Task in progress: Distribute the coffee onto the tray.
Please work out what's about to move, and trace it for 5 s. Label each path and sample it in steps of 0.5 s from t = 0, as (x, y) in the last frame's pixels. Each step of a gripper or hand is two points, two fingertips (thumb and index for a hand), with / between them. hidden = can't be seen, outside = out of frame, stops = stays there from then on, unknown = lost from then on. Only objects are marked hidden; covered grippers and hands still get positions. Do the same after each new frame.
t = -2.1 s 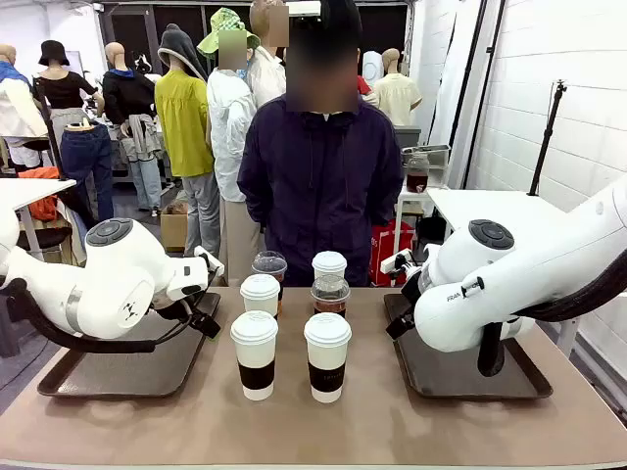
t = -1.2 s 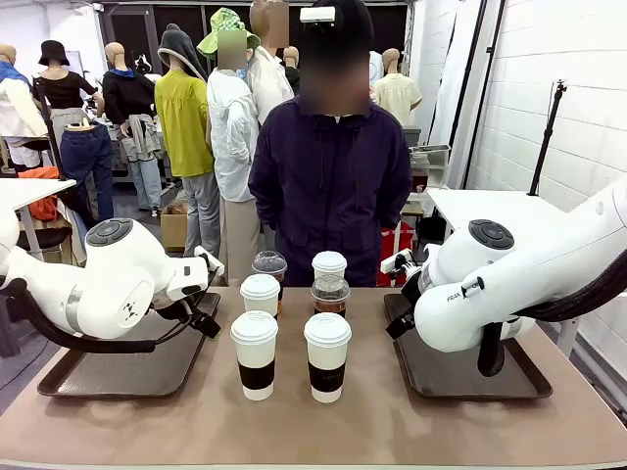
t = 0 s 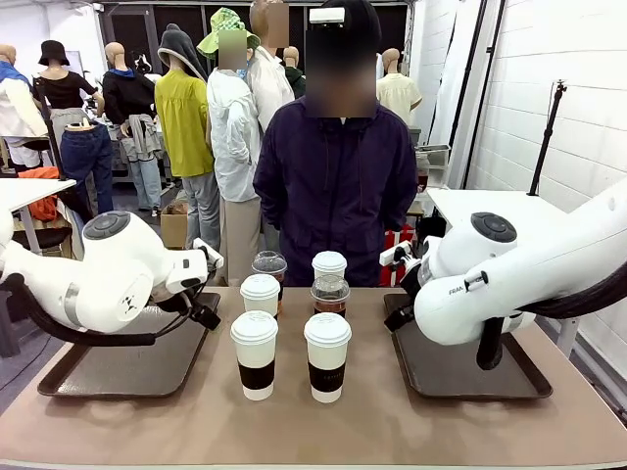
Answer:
white paper cup with black sleeve: (327, 357) (327, 357) (327, 357) (327, 357) (327, 357) (327, 357) (327, 357) (327, 357) (327, 357) (327, 357) (325, 327)
hand on the left: outside outside outside outside outside outside outside (231, 231)/(218, 239) (311, 281)/(303, 298) (341, 313)/(338, 339) (331, 285)/(334, 306)
robot's left gripper: (220, 332)/(193, 315) (217, 296)/(189, 278) (211, 284)/(182, 266) (208, 267)/(181, 251) (199, 245)/(179, 231) (204, 250)/(183, 238) stops
robot's right gripper: (417, 310)/(390, 328) (414, 277)/(388, 295) (415, 269)/(390, 288) (417, 252)/(395, 270) (416, 237)/(401, 255) (414, 231)/(399, 247) (414, 231)/(399, 247) (415, 231)/(400, 247) (418, 229)/(403, 245) (426, 222)/(418, 240) (417, 240)/(418, 260)

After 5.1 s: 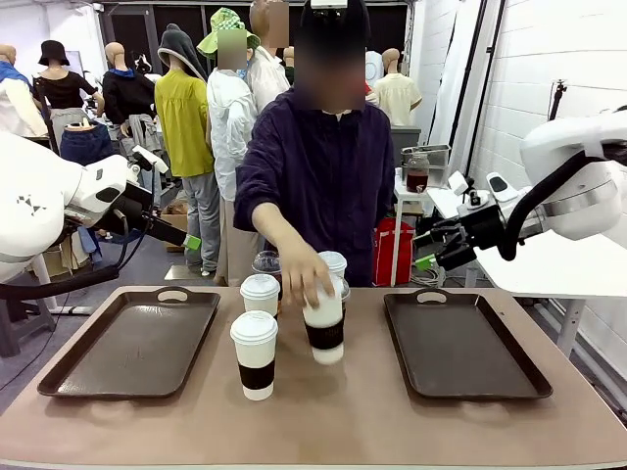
white paper cup with black sleeve: (324, 319) (276, 220) (210, 221) (183, 243) (155, 265) (128, 287) stops
hand on the left: (328, 276)/(332, 296) (281, 181)/(266, 197) (224, 193)/(199, 195) (200, 215)/(168, 213) (177, 238)/(137, 231) (153, 260)/(106, 250) (238, 263)/(226, 262) (270, 274)/(265, 285) (270, 274)/(265, 285) (268, 274)/(263, 285) (259, 276)/(252, 285)
hand on the right: outside outside (368, 266)/(367, 278) (370, 267)/(369, 279) (372, 268)/(371, 279) (374, 268)/(373, 280) (380, 270)/(379, 282) (383, 271)/(382, 283) (383, 271)/(382, 283) (380, 271)/(379, 283) (375, 270)/(374, 282)
robot's right gripper: (415, 245)/(417, 265) (416, 253)/(418, 272) (416, 255)/(418, 274) (401, 269)/(402, 289) (392, 284)/(396, 304) (391, 286)/(396, 304) (391, 286)/(396, 304) (383, 293)/(387, 310) (371, 293)/(374, 310) (360, 298)/(364, 314) (348, 302)/(352, 318)

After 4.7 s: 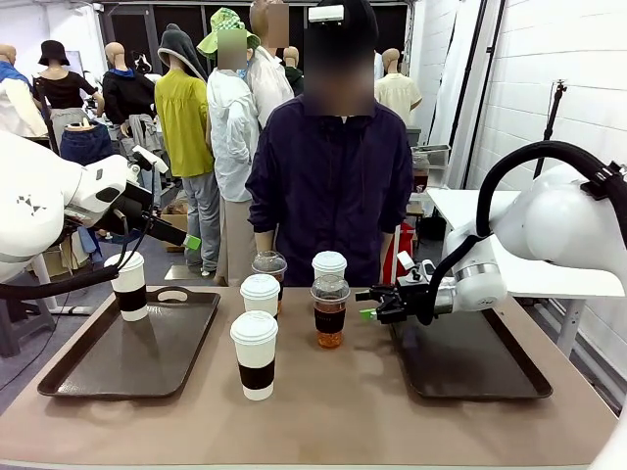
white paper cup with black sleeve: (256, 354) (256, 354) (256, 354) (256, 354) (256, 354) (258, 348) (264, 297) (239, 210) (174, 252) (110, 294) (106, 305)
clear plastic cup of iced coffee: (330, 310) (330, 310) (330, 310) (330, 310) (329, 310) (328, 311) (328, 312) (334, 310) (365, 300) (396, 290) (420, 312)
hand on the left: (267, 274)/(263, 285) (253, 277)/(245, 285) (240, 271)/(228, 277) (252, 280)/(228, 289) (283, 314)/(243, 332) (286, 315)/(248, 339) (280, 254)/(255, 277) (253, 183)/(227, 187) (189, 228)/(153, 230) (124, 274)/(79, 273) (123, 287)/(76, 280)
hand on the right: (379, 271)/(378, 283) (373, 269)/(372, 281) (368, 267)/(367, 279) (366, 265)/(365, 277) outside outside outside outside outside (370, 261)/(369, 273) (369, 260)/(368, 272)
robot's right gripper: (355, 299)/(359, 315) (345, 303)/(349, 319) (337, 305)/(342, 321) (330, 306)/(335, 322) (325, 308)/(330, 323) (321, 310)/(326, 324) (316, 312)/(320, 325) (317, 312)/(322, 323) (337, 293)/(346, 303) (382, 292)/(390, 303) (405, 312)/(412, 328)

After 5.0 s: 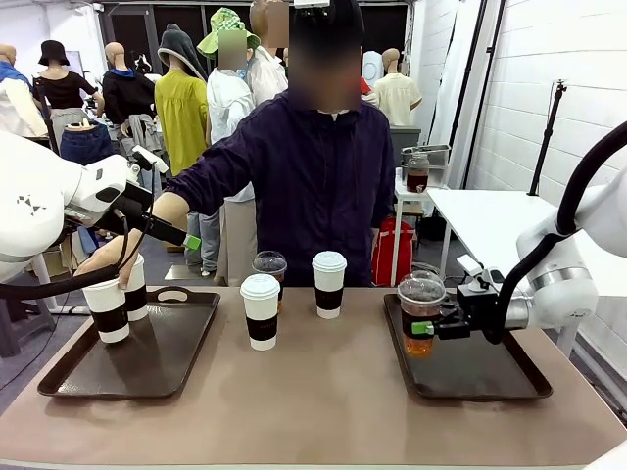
white paper cup with black sleeve: (261, 311) (261, 311) (261, 311) (261, 311) (261, 311) (261, 311) (261, 311) (261, 311) (257, 307) (226, 289) (142, 290)
clear plastic cup of iced coffee: (420, 312) (430, 328) (438, 340) (440, 343) (442, 344) (446, 347) stops
hand on the left: (123, 287)/(76, 280) (122, 292)/(75, 278) (204, 259)/(186, 253) (265, 273)/(260, 283) (276, 274)/(270, 284) (271, 273)/(265, 283) (259, 267)/(252, 276) (238, 254)/(223, 259) (280, 276)/(256, 290) (246, 256)/(221, 269) (164, 260)/(118, 264)
hand on the right: (369, 260)/(368, 272) (369, 259)/(368, 271) (371, 260)/(370, 272) (379, 266)/(378, 278) (385, 271)/(384, 283) (382, 270)/(381, 282) (378, 269)/(377, 281) (375, 268)/(374, 281) (374, 267)/(373, 280) (374, 267)/(373, 280) (370, 265)/(369, 277)
robot's right gripper: (405, 312)/(412, 328) (414, 326)/(421, 343) (424, 337)/(431, 356) (425, 340)/(432, 359) (426, 341)/(434, 363) (434, 343)/(442, 363) (457, 353)/(462, 373) (480, 353)/(482, 371) (482, 353)/(484, 371) (482, 352)/(484, 370) (499, 324)/(501, 341)

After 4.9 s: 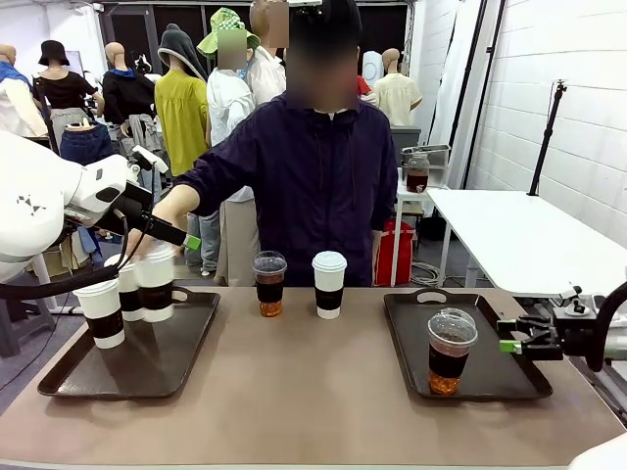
white paper cup with black sleeve: (155, 282) (90, 320) (79, 331) (72, 338) stops
hand on the left: (177, 252)/(132, 258) (113, 294)/(61, 284) (105, 304)/(52, 300) (139, 281)/(100, 280) (243, 234)/(233, 235) (279, 262)/(273, 271) (280, 268)/(275, 279) (272, 269)/(266, 280) (263, 271)/(256, 282) (255, 273)/(248, 284) (257, 271)/(250, 282)
hand on the right: (371, 266)/(370, 278) (364, 261)/(363, 273) (364, 261)/(363, 273) (369, 262)/(368, 275) (383, 269)/(382, 281) (389, 272)/(388, 284) (389, 272)/(388, 284) (382, 270)/(381, 283) (370, 256)/(371, 267) (354, 239)/(360, 250) (330, 247)/(341, 264)
robot's right gripper: (498, 330)/(500, 348) (478, 300)/(479, 317) (450, 284)/(452, 300) (446, 282)/(448, 296) (446, 281)/(448, 296) (410, 280)/(414, 295) (392, 280)/(396, 292) stops

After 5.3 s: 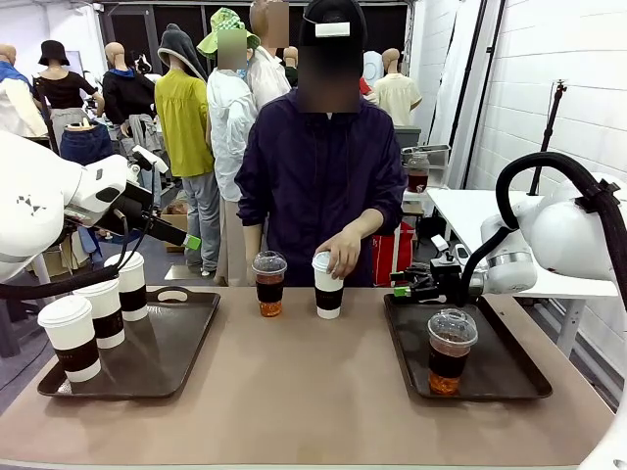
white paper cup with black sleeve: (329, 284) (330, 264) (305, 229) (273, 233) (209, 248) (174, 282) (171, 287) stops
hand on the left: (258, 269)/(252, 281) (292, 240)/(286, 254) (307, 204)/(303, 223) (266, 211)/(265, 229) (207, 221)/(190, 237) (192, 265)/(153, 258) (200, 270)/(165, 264) (248, 268)/(232, 273) (277, 268)/(271, 280) (277, 272)/(271, 283) (267, 271)/(261, 282)
hand on the right: (316, 252)/(329, 272) (319, 231)/(330, 248) (302, 195)/(307, 210) (286, 198)/(279, 215) (333, 246)/(335, 266) (374, 263)/(377, 274) (380, 264)/(381, 276) (388, 267)/(388, 279) (392, 269)/(391, 281) (389, 269)/(388, 281) (381, 268)/(380, 279)
robot's right gripper: (390, 279)/(395, 292) (390, 279)/(395, 292) (390, 279)/(395, 292) (390, 279)/(395, 292) (373, 279)/(377, 292) (354, 276)/(356, 290) (341, 277)/(343, 290) (342, 277)/(344, 290) (332, 279)/(333, 292) (315, 278)/(315, 292) (299, 285)/(298, 298)

